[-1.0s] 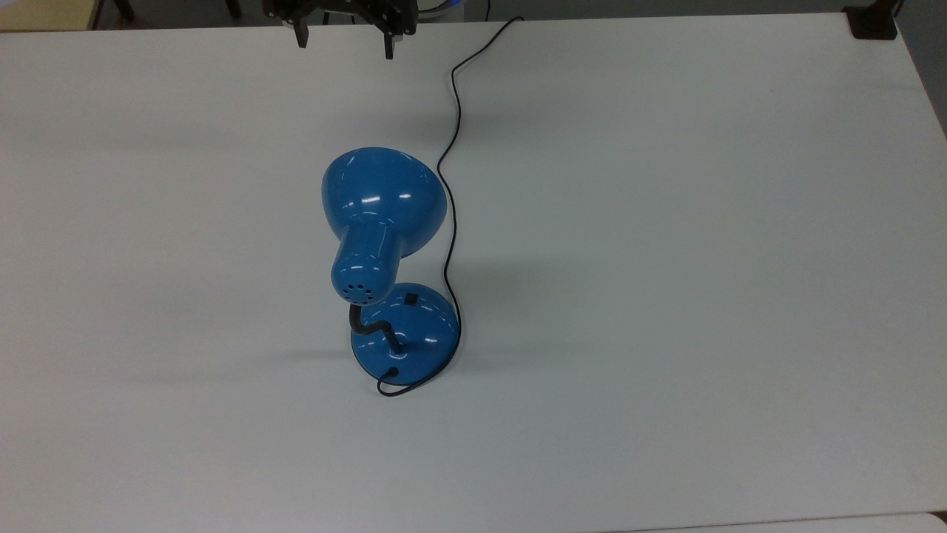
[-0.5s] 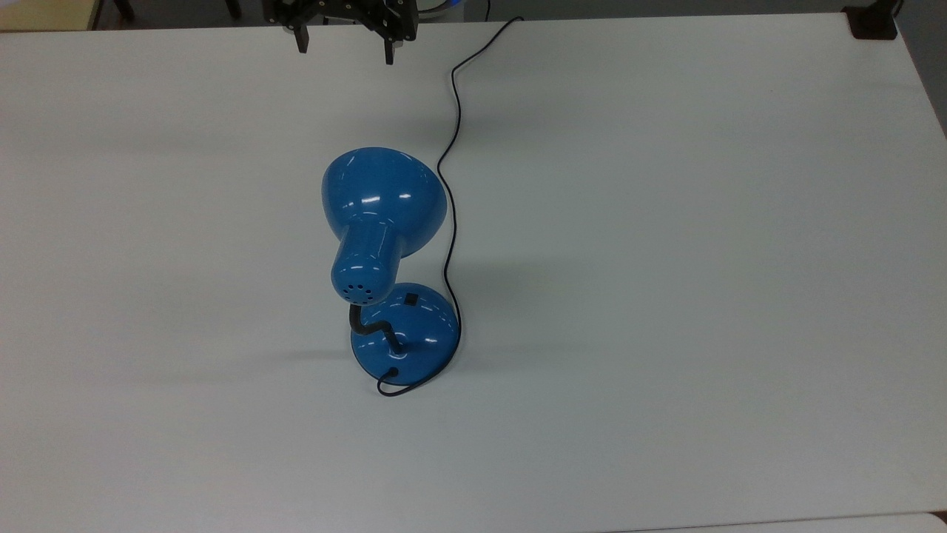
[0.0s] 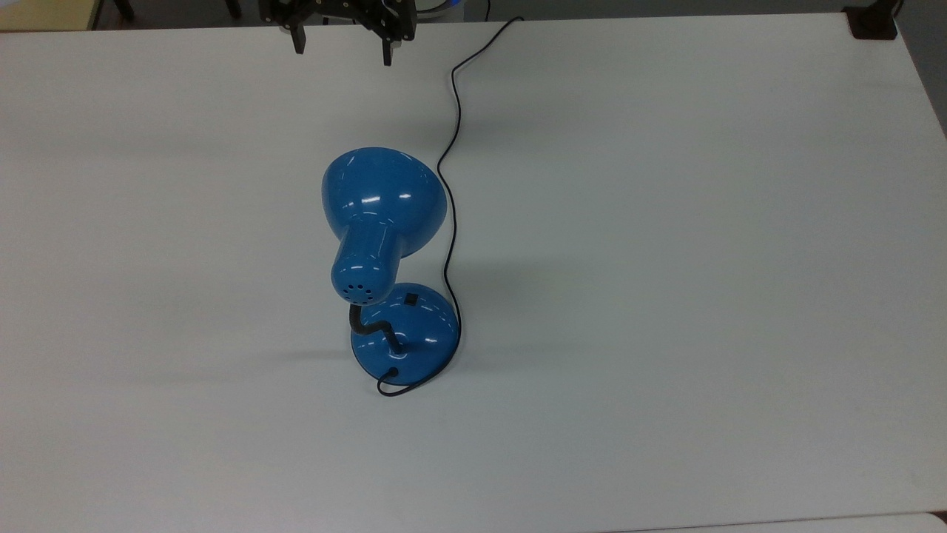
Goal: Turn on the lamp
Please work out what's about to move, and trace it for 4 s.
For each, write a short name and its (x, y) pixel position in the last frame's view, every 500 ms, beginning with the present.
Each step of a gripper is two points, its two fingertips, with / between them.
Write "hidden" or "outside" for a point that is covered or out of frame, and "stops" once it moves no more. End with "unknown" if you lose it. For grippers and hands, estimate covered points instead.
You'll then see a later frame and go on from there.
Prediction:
gripper: (308, 51)/(385, 61) (331, 119)/(368, 123) (380, 224)/(380, 224) (408, 277)/(408, 277) (420, 301)/(420, 301) (415, 304)/(416, 304) (409, 303)/(409, 303) (408, 308)/(409, 308) (399, 267)/(400, 267)

